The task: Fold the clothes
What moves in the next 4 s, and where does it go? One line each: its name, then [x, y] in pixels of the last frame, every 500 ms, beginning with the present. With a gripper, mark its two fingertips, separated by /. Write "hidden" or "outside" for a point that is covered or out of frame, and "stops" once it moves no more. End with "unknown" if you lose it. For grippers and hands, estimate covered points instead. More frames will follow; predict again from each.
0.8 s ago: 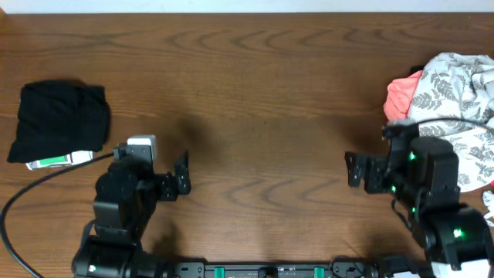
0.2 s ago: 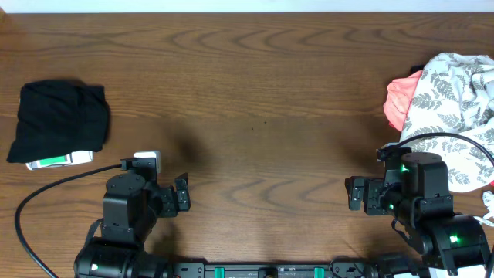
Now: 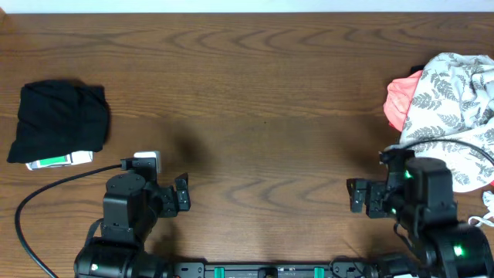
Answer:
robot's left gripper: [150, 165]/[191, 168] [150, 166]/[191, 168] [150, 166]/[191, 168] [150, 166]/[191, 168] [148, 167]/[190, 170] [137, 160]/[181, 165] [134, 148]/[178, 151] stops
robot's right gripper: [349, 181]/[391, 180] [361, 162]/[406, 154] [357, 155]/[402, 149] [355, 158]/[398, 152] stops

